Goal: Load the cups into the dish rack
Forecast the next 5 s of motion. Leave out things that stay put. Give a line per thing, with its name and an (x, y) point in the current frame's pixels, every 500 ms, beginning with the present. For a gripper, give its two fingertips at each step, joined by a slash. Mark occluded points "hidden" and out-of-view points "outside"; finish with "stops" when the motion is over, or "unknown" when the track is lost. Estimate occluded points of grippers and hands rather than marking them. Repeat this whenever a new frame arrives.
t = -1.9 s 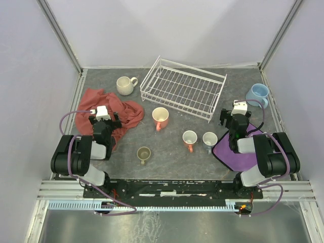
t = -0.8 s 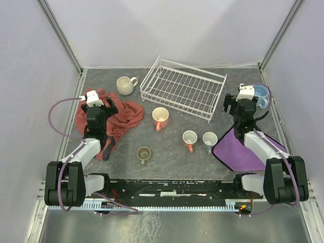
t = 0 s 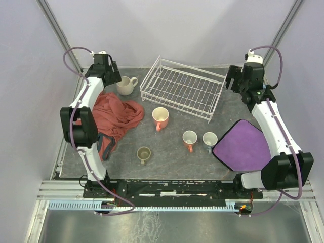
cream round mug: (126, 86) (127, 86) (127, 86) (128, 85) (129, 83) (126, 73) (142, 71) (147, 72) (148, 72) stops
robot's left gripper: (104, 83)/(118, 79) (106, 81)/(119, 77) (112, 90)/(121, 88) (118, 90)/(119, 90) (122, 87)/(123, 86) (118, 73)/(119, 72) (135, 67)/(137, 67) (143, 68)/(144, 69) (142, 67)/(143, 67) stops
robot's right gripper: (227, 82)/(245, 85) (219, 85)/(234, 89) (214, 84)/(229, 88) (212, 84)/(227, 88) (201, 80)/(213, 86) (186, 75)/(189, 88) (160, 81)/(160, 91) (154, 74)/(152, 84) (152, 76)/(150, 86) (151, 77)/(150, 84) (151, 77)/(149, 82)

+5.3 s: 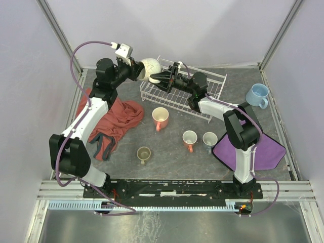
cream round mug: (150, 69) (152, 67) (164, 67) (178, 69) (184, 71) (190, 75) (195, 77) (200, 79) (204, 80) (206, 79) (205, 76)
robot's left gripper: (144, 64)/(145, 64) (142, 62)/(149, 66) (135, 60)/(150, 66) (127, 56)/(142, 57) (132, 67)/(146, 67) (138, 74)/(152, 76) (142, 80)/(148, 81) (144, 85)/(146, 85) (142, 91)/(144, 91) (144, 94)/(146, 94) (144, 100)/(152, 98)
robot's right gripper: (151, 77)/(149, 81) (151, 75)/(150, 79) (164, 70)/(163, 73) (175, 75)/(175, 78) (183, 80)/(185, 82) (190, 85)/(192, 86) (196, 86)/(199, 88) (200, 85)/(203, 87) (203, 88)/(206, 89) (206, 89)/(209, 90) (204, 83)/(207, 84)

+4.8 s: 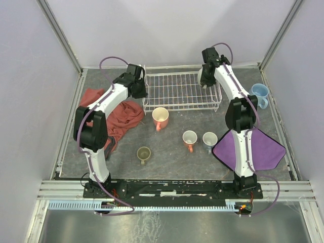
large pink mug: (160, 118) (160, 118) (160, 118) (160, 118) (160, 118) (160, 118) (160, 118) (160, 118) (160, 118) (161, 118) (167, 98)
robot's left gripper: (145, 97)/(147, 96) (144, 102)/(156, 99) (144, 102)/(156, 99) (144, 99)/(157, 96) (142, 97)/(155, 94) (139, 98)/(151, 97) (145, 112)/(155, 112) (148, 115)/(156, 116) (152, 117)/(158, 117) (154, 117)/(154, 117) (158, 95)/(158, 95)
robot's right gripper: (204, 85)/(207, 86) (203, 83)/(206, 83) (201, 82)/(204, 83) (199, 89)/(206, 90) (199, 90)/(207, 91) (200, 81)/(208, 83) (207, 74)/(216, 76) (209, 79)/(218, 81) (210, 79)/(219, 82) (209, 79)/(218, 81) (195, 80)/(202, 84)

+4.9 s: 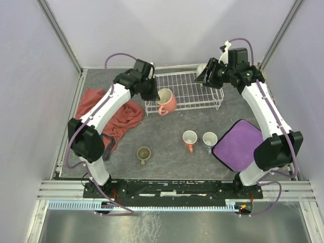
large pink mug: (167, 101) (167, 77) (174, 67) (173, 62) (172, 64) (171, 65) (170, 64) (176, 64) (186, 71) (189, 72) (189, 73)
robot's left gripper: (159, 99)/(159, 99) (159, 78)/(159, 78) (168, 70)/(168, 69) (168, 68)/(168, 67) (167, 71)/(167, 71) (166, 72)/(166, 72) (165, 75)/(164, 68) (141, 78)/(144, 72) (136, 84)/(140, 78) (136, 87)/(140, 82) (133, 90)/(137, 84)
robot's right gripper: (196, 80)/(203, 84) (192, 79)/(194, 87) (183, 73)/(181, 83) (174, 76)/(174, 85) (167, 73)/(167, 81) (166, 75)/(165, 77) (165, 74)/(165, 76) (171, 71)/(173, 72) (186, 81)/(188, 82) (189, 79)/(192, 80) (186, 80)/(189, 80)

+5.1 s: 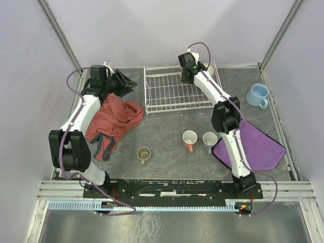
small salmon printed cup: (190, 140) (190, 140) (190, 140) (190, 140) (190, 140) (190, 140) (190, 140) (190, 140) (190, 140) (189, 138) (188, 133)
robot's left gripper: (132, 90)/(137, 84) (132, 90)/(136, 85) (132, 91)/(136, 86) (131, 91)/(136, 86) (130, 93)/(137, 86) (135, 94)/(144, 87) (155, 116)/(168, 113) (173, 133)/(184, 134) (175, 133)/(186, 133) (181, 136)/(186, 136) (182, 137)/(184, 137)
robot's right gripper: (187, 80)/(189, 81) (188, 79)/(191, 80) (188, 82)/(191, 82) (185, 83)/(193, 84) (184, 79)/(194, 80) (194, 85)/(204, 86) (205, 94)/(215, 96) (217, 99)/(228, 102) (217, 101)/(227, 104) (217, 101)/(228, 104) (215, 100)/(225, 104)

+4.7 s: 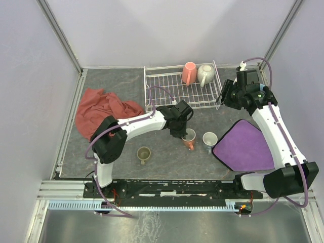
small salmon printed cup: (189, 138) (187, 130) (178, 103) (174, 85) (174, 80) (173, 77) (169, 77) (168, 73) (171, 69) (174, 68) (177, 68)
robot's left gripper: (182, 137)/(185, 137) (181, 133)/(182, 133) (166, 93)/(167, 93) (172, 84)/(173, 84) (171, 81)/(171, 80) (171, 78)/(171, 78) (169, 81)/(170, 80) (154, 83)/(158, 79) (147, 81)/(154, 78) (139, 85)/(147, 83) (143, 83)/(146, 82)
robot's right gripper: (217, 101)/(227, 104) (211, 100)/(221, 103) (192, 92)/(197, 99) (181, 86)/(182, 96) (175, 82)/(174, 88) (171, 82)/(171, 87) (169, 85)/(169, 88) (163, 79)/(163, 81) (169, 75)/(171, 77) (174, 75)/(176, 76) (176, 77)/(178, 78)

